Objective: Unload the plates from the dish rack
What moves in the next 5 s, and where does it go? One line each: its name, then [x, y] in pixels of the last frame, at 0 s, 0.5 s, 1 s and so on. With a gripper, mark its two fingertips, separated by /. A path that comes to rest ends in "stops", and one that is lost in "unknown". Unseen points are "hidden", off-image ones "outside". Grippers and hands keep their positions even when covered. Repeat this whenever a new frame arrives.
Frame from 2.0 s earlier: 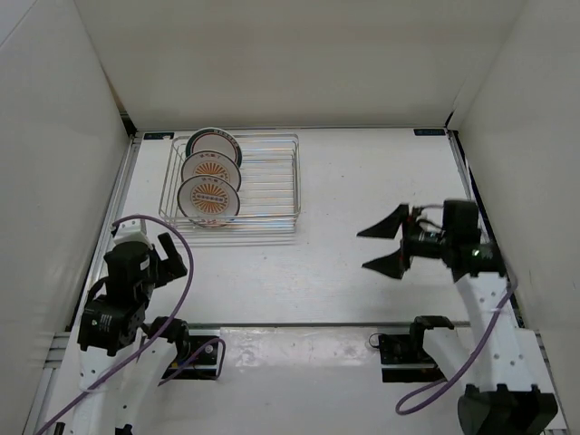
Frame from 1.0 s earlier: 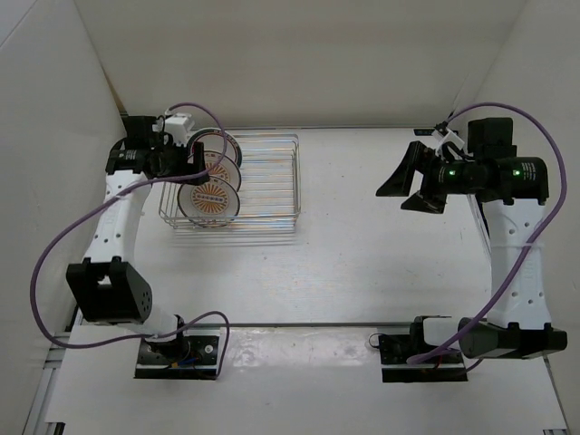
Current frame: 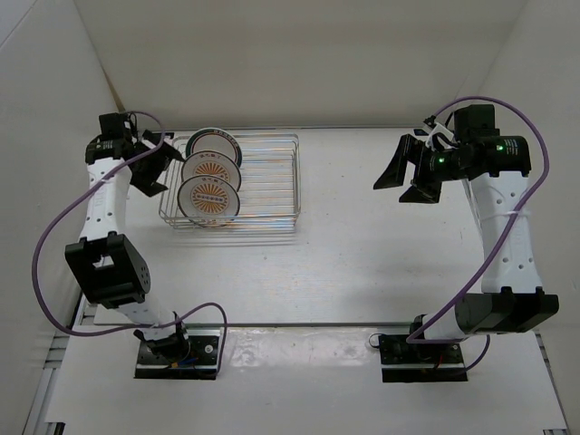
orange sunburst plate: [208, 200] [208, 200] [208, 200] [209, 201] [211, 202] [214, 199] [209, 181] [207, 153] [236, 235] [219, 260] [210, 272]
robot's left gripper: [167, 187]/[184, 160] [183, 176]/[207, 187] [184, 170]/[205, 184] [184, 183]/[201, 194] [187, 188]/[195, 193] [187, 190]/[191, 191] [180, 170]/[183, 172] [174, 147]/[176, 148] [205, 241]/[207, 240] [195, 286]/[196, 284] [170, 316]/[182, 286]
robot's right gripper: [375, 187]/[398, 199] [373, 188]/[396, 200] [370, 187]/[392, 200] [369, 187]/[391, 200] [370, 185]/[391, 199] [368, 185]/[390, 199] [368, 185]/[389, 199] [366, 190]/[386, 206] [363, 210]/[382, 227] [364, 215]/[383, 232] [365, 220]/[384, 237]

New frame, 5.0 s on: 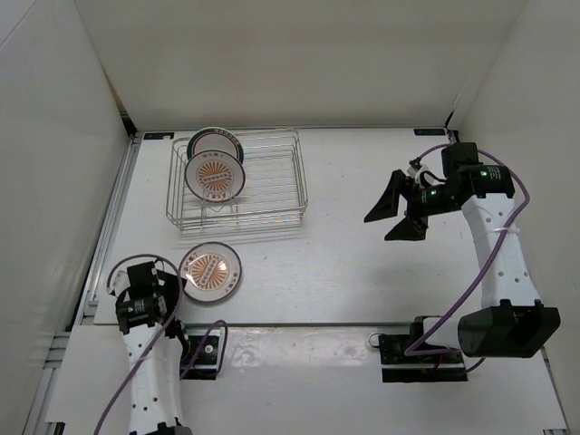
orange sunburst plate: [215, 176] [215, 176] [215, 176] [215, 176] [215, 176] [213, 174] [196, 151] [199, 141] [221, 223] [212, 263] [209, 273]
robot's left gripper: [170, 316]/[182, 286] [154, 216]/[180, 202] [170, 170]/[191, 167] [183, 163]/[206, 169] [183, 162]/[199, 166] [187, 164]/[192, 165] [172, 147]/[175, 147] [170, 147]/[171, 147] [193, 236]/[194, 235] [188, 281]/[189, 280] [171, 298]/[184, 271]
robot's right gripper: [365, 220]/[384, 237] [364, 220]/[384, 237] [369, 208]/[390, 222] [369, 204]/[391, 218] [368, 202]/[390, 217] [368, 202]/[390, 217] [367, 201]/[389, 217] [365, 212]/[385, 228] [363, 226]/[383, 244] stops

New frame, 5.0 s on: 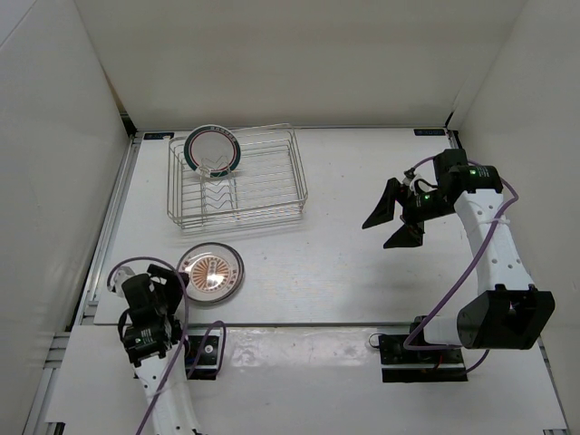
green-rimmed white plate: [212, 150] [212, 150] [212, 150] [212, 150] [212, 150] [213, 150] [215, 148] [212, 121] [226, 97] [280, 199] [293, 211]
robot's left gripper: [172, 298]/[185, 272] [149, 243]/[175, 224] [152, 152]/[168, 144] [186, 136]/[204, 132] [176, 130]/[201, 131] [185, 135]/[199, 136] [189, 139]/[193, 140] [179, 114]/[181, 114] [196, 98]/[197, 98] [247, 191]/[249, 190] [262, 202]/[263, 202]
robot's right gripper: [363, 227]/[382, 245] [362, 227]/[381, 244] [361, 210]/[381, 225] [361, 192]/[381, 207] [369, 186]/[389, 202] [375, 183]/[394, 201] [379, 181]/[396, 202] [380, 181]/[396, 201] [372, 170]/[384, 192] [353, 179]/[363, 196] [343, 218]/[356, 238]

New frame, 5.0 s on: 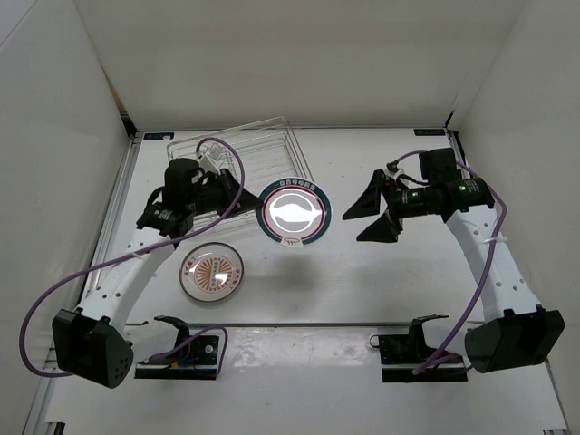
green-rimmed white plate: [293, 211] [318, 216] [326, 218] [328, 218] [328, 219] [328, 220] [328, 220] [328, 221] [328, 223] [332, 226] [334, 225]
robot's left gripper: [262, 202]/[263, 202] [287, 200]/[289, 199] [243, 209]/[260, 191] [177, 229]/[200, 204] [183, 250]/[203, 224] [179, 238]/[192, 210] [182, 229]/[186, 215] [163, 216]/[163, 212] [165, 203]/[171, 190] [171, 220]/[182, 207] [176, 219]/[181, 214]
robot's right gripper: [343, 218]/[356, 238] [338, 219]/[346, 231] [342, 224]/[343, 224] [346, 225]/[346, 225] [346, 226]/[346, 226] [345, 226]/[346, 227] [345, 226]/[346, 227] [346, 226]/[346, 227] [345, 229]/[346, 230] [349, 232]/[350, 233] [351, 232]/[351, 232]

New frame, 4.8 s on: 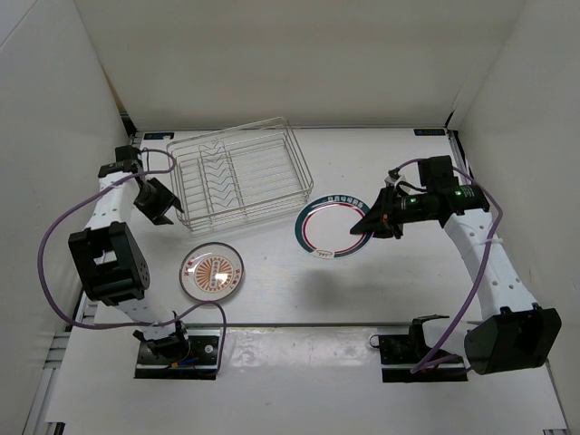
green-rimmed white plate: [333, 226] [335, 225] [337, 227] [339, 235] [342, 254] [342, 279] [322, 269] [318, 267] stops
wire dish rack: [240, 174] [224, 167] [211, 160] [210, 156] [224, 158] stops
robot's left gripper: [172, 222]/[183, 210] [172, 212]/[176, 209] [154, 205]/[157, 202] [171, 204]/[174, 202] [185, 210]/[191, 206] [157, 213]/[180, 190] [177, 208]/[199, 183] [186, 237]/[212, 218] [171, 259]/[204, 250] [162, 261]/[197, 253] [164, 254]/[199, 245]
robot's right gripper: [351, 232]/[351, 233] [351, 232]/[352, 233] [353, 231]/[354, 232] [356, 243]/[357, 244] [360, 254]/[361, 255] [354, 284]/[356, 287] [335, 285]/[342, 292] [325, 283]/[347, 298] [306, 134]/[327, 141] [305, 142]/[320, 148] [292, 151]/[300, 154]

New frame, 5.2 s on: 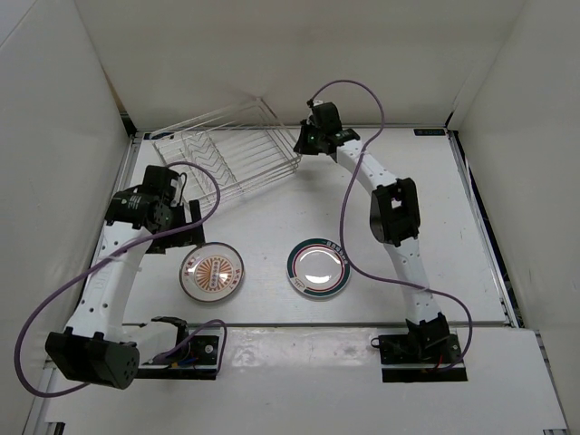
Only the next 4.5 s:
robot's left gripper: [165, 250]/[200, 244] [160, 250]/[196, 245] [157, 254]/[194, 249] [153, 259]/[190, 255] [151, 262]/[189, 260] [150, 262]/[188, 262] [151, 261]/[190, 262] [154, 263]/[192, 264] [158, 262]/[195, 263] [160, 260]/[197, 262]
robot's right gripper: [295, 150]/[295, 150] [292, 157]/[293, 157] [290, 163]/[291, 163] [286, 167]/[287, 167] [284, 168]/[286, 169] [270, 175]/[271, 175] [250, 202]/[270, 196] [264, 158]/[290, 157] [274, 176]/[293, 176] [277, 184]/[295, 186]

